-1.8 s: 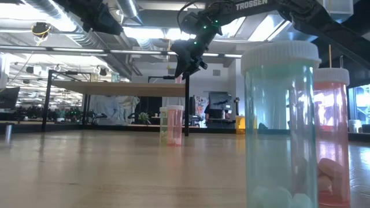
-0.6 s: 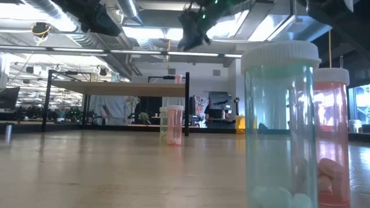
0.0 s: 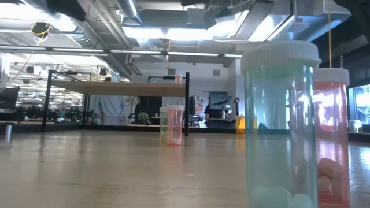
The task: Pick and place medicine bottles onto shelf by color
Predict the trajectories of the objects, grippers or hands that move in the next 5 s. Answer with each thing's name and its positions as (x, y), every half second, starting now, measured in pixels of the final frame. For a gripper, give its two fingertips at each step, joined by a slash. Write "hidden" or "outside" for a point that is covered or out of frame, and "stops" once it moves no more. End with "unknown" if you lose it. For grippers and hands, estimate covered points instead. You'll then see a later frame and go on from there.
robot's left gripper: (86, 20)/(86, 15) (51, 23)/(48, 14) (34, 26)/(30, 15) (33, 28)/(25, 17) (14, 18)/outside outside (4, 31)/outside (5, 33)/outside (11, 36)/outside outside (1, 85)/outside
robot's right gripper: (179, 0)/(181, 5) outside outside stops

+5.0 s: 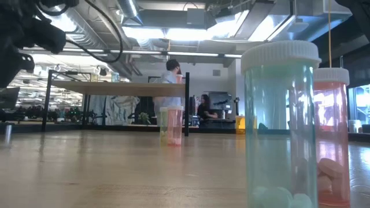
robot's left gripper: (1, 85)/outside outside outside outside outside outside outside outside outside outside outside

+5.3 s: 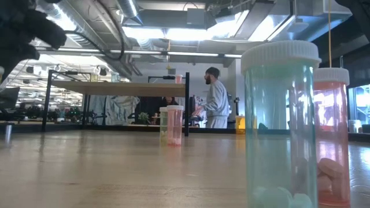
amber pill bottle with white cap: (0, 78) (14, 40) (68, 21) (109, 20) (128, 34) (135, 53) (139, 67) (139, 70) (140, 70) stops
robot's left gripper: outside (25, 42)/(20, 30) (74, 21)/(72, 11) (114, 19)/(113, 11) (132, 31)/(131, 27) (139, 52)/(138, 48) (142, 66)/(142, 63) stops
robot's right gripper: outside outside outside outside outside outside outside outside/(196, 0) stops

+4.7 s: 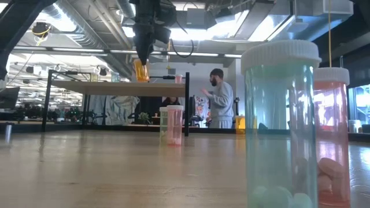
robot's left gripper: (144, 67)/(144, 64) (144, 72)/(143, 69) (147, 72)/(147, 70) (148, 69)/(146, 67) (149, 51)/(147, 49) (142, 42)/(139, 37) (147, 56)/(147, 55) (145, 59)/(145, 59) (144, 73)/(144, 73) stops

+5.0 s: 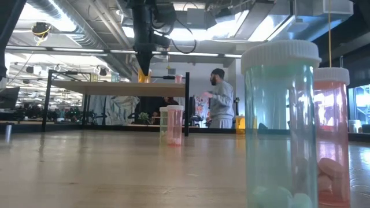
robot's left gripper: (147, 75)/(147, 75) (146, 67)/(146, 67) (136, 77)/(136, 77) (138, 78)/(138, 78) (141, 78)/(141, 78) (143, 77)/(143, 77) (139, 66)/(139, 66) (130, 43)/(130, 43) (99, 28)/(99, 28) (78, 13)/(78, 13) (57, 24)/(57, 24)
robot's right gripper: outside/(195, 0) outside/(195, 0) outside/(195, 0) outside/(195, 0) outside/(195, 0) outside/(195, 0) outside/(195, 0) outside/(195, 0) outside outside outside

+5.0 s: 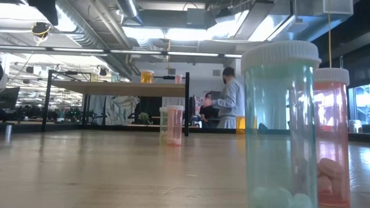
robot's left gripper: (57, 24)/(57, 24) (59, 19)/(59, 19) (58, 18)/(58, 18) stops
robot's right gripper: outside outside outside (213, 13)/(230, 26) (184, 40)/(201, 54) (185, 44)/(199, 56) (186, 45)/(199, 57) (180, 54)/(200, 71) (163, 43)/(182, 61) (174, 25)/(193, 39) (160, 50)/(183, 61)

